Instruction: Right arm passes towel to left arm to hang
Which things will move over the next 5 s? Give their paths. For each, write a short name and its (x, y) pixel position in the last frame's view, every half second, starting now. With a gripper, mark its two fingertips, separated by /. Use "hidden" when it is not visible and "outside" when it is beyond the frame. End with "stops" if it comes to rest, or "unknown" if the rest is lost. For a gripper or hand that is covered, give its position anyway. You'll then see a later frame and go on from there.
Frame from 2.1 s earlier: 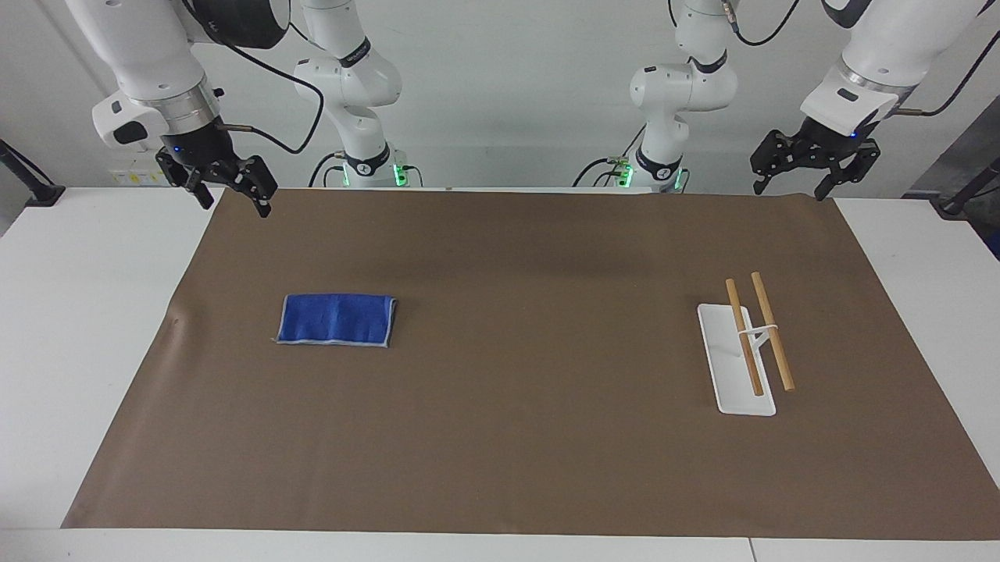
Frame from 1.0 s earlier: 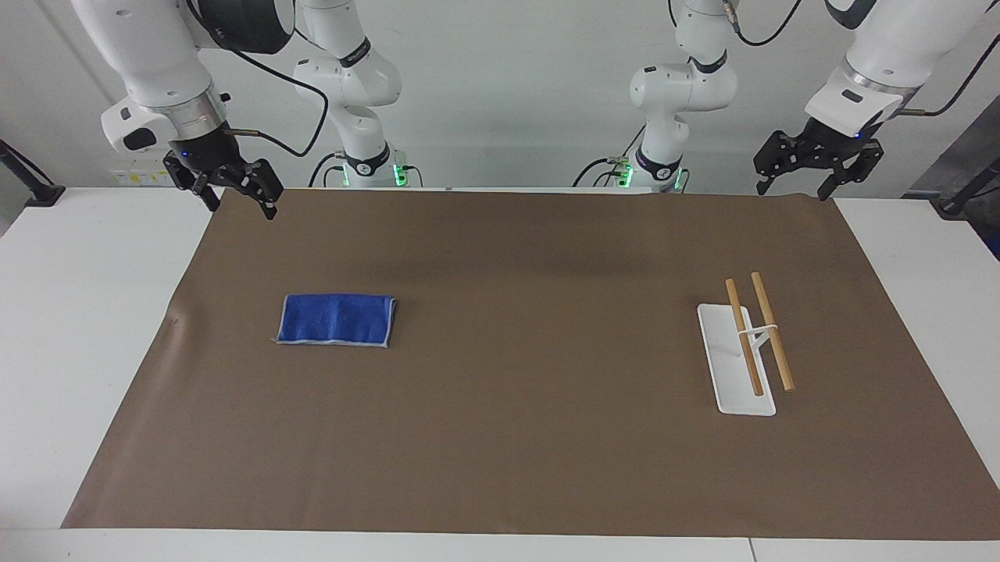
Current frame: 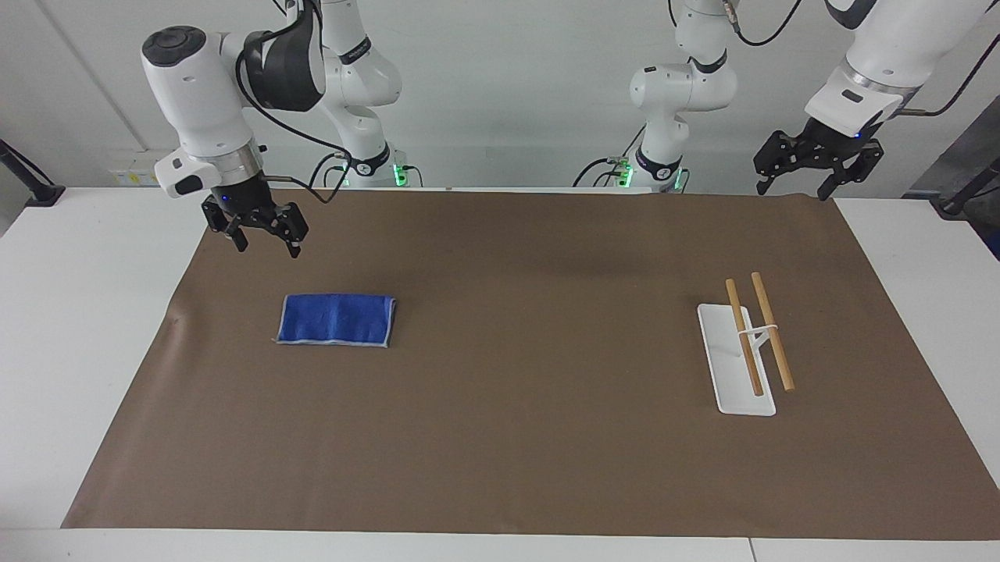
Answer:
blue towel: (336, 320) (336, 320) (336, 320) (336, 320) (337, 323) (339, 328) (368, 328) (410, 310) (450, 281) (487, 253) (506, 242)
robot's left gripper: (764, 191)/(821, 195) (764, 191)/(821, 195) (764, 191)/(821, 195) (764, 191)/(821, 195) (764, 191)/(821, 195) (764, 191)/(821, 195) (764, 191)/(821, 195) (764, 191)/(821, 195) (764, 190)/(821, 195) (740, 192)/(796, 196) (673, 208)/(713, 206)
robot's right gripper: (245, 248)/(294, 253) (280, 299)/(324, 303) (307, 321)/(350, 323) (315, 324)/(356, 325) (333, 327)/(356, 327) (343, 328)/(345, 328) (364, 328)/(366, 328) (399, 312)/(401, 311) (439, 277)/(440, 276) (473, 252)/(474, 251) (491, 242)/(492, 240)

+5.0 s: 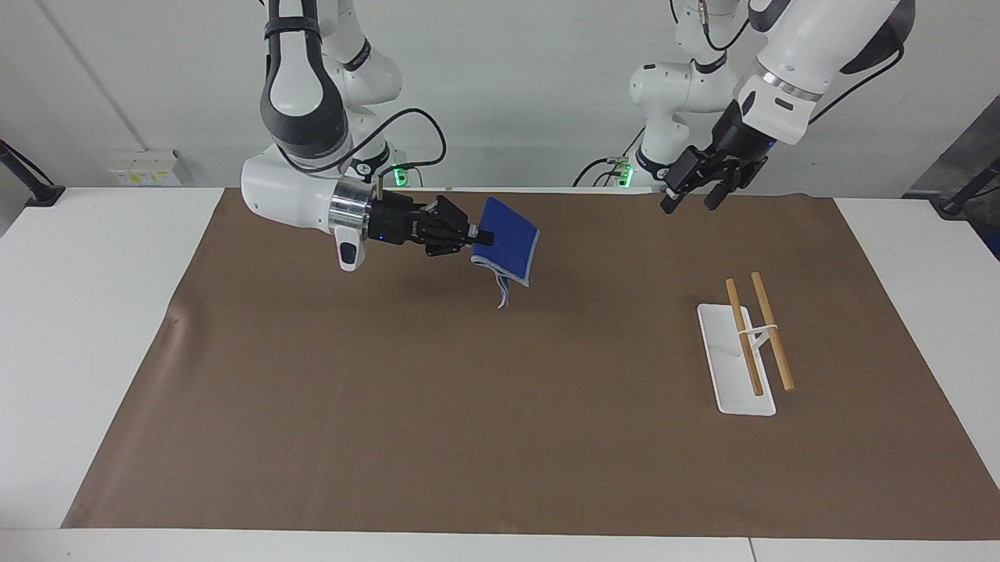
blue towel: (506, 242) (540, 240) (547, 236) (547, 236) (546, 236) (545, 233) (546, 231) (549, 232) (569, 250) (595, 273) (639, 288)
robot's left gripper: (670, 209)/(710, 206) (606, 214)/(628, 202) (588, 220)/(592, 203) (578, 222)/(570, 206) (567, 245)/(555, 230) (569, 248)/(558, 238) (566, 250)/(565, 248) (573, 251)/(573, 251) (594, 261)/(594, 260) (617, 272)/(617, 272) (663, 286)/(662, 286)
robot's right gripper: (492, 241)/(493, 240) (527, 239)/(528, 238) (534, 234)/(535, 233) (534, 234)/(535, 233) (534, 234)/(535, 233) (534, 231)/(535, 230) (535, 229)/(535, 228) (535, 229)/(535, 228) (520, 244)/(525, 225) (464, 276)/(490, 255) (377, 303)/(419, 292)

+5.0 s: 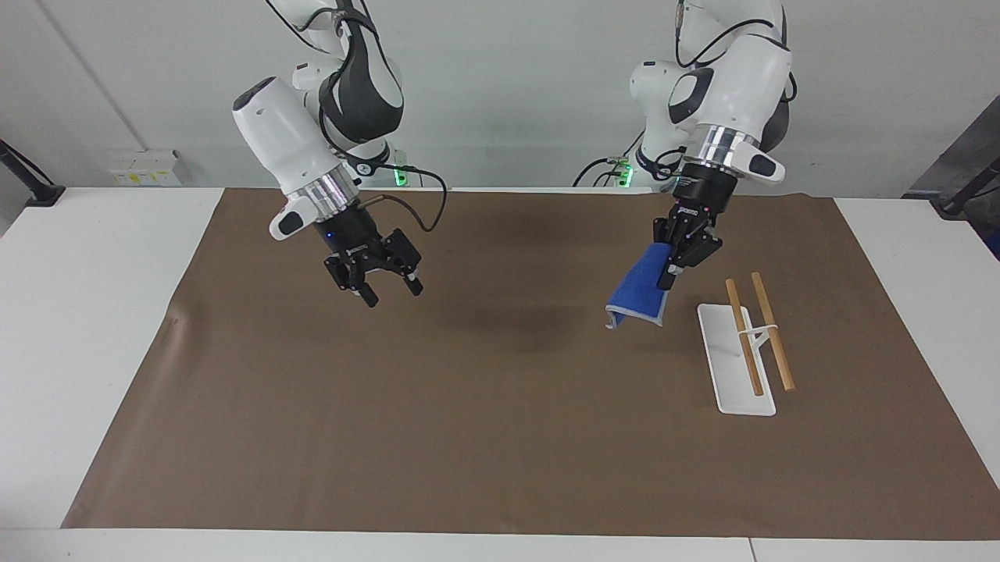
blue towel: (641, 289) (679, 309) (733, 326) (755, 337) (769, 341) (776, 342) (758, 353) stops
robot's left gripper: (665, 287)/(664, 287) (710, 310)/(709, 310) (769, 327)/(768, 326) (792, 341)/(791, 340) (829, 344)/(828, 343) (845, 340)/(838, 339) (858, 333)/(811, 317) (884, 323)/(828, 305) (865, 324)/(810, 299) (789, 324)/(752, 294) (776, 319)/(772, 292)
robot's right gripper: (375, 304)/(416, 293) (315, 283)/(365, 279) (276, 247)/(329, 247) (239, 223)/(293, 227) (196, 195)/(253, 198) (201, 197)/(257, 200) (209, 202)/(264, 204) stops

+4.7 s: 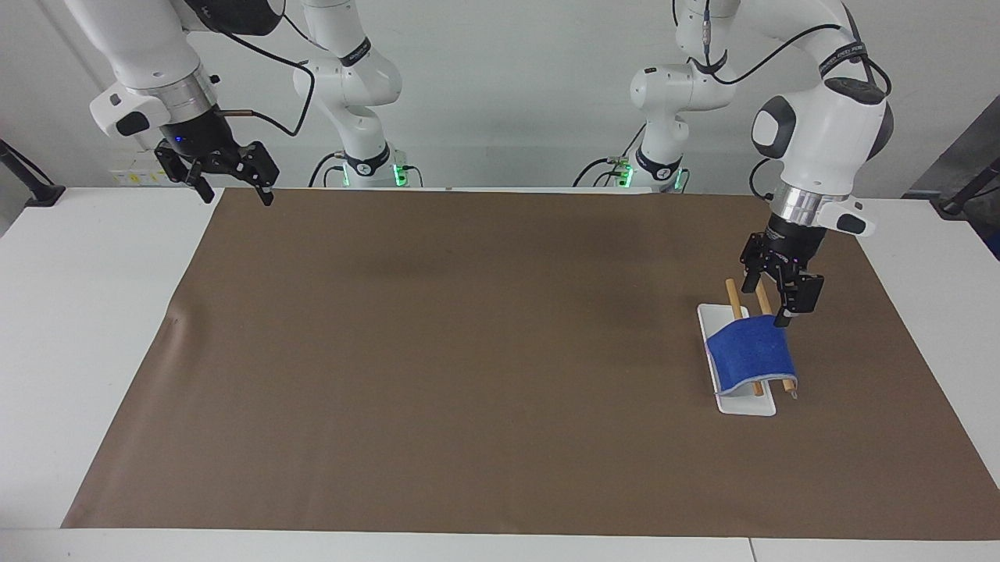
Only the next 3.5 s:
robot's left gripper: (782, 324)/(750, 294) (781, 310)/(788, 287) (789, 278)/(834, 269) (809, 255)/(868, 252) (786, 223)/(847, 226) (774, 211)/(832, 215) (776, 206)/(833, 207) (771, 200)/(826, 199)

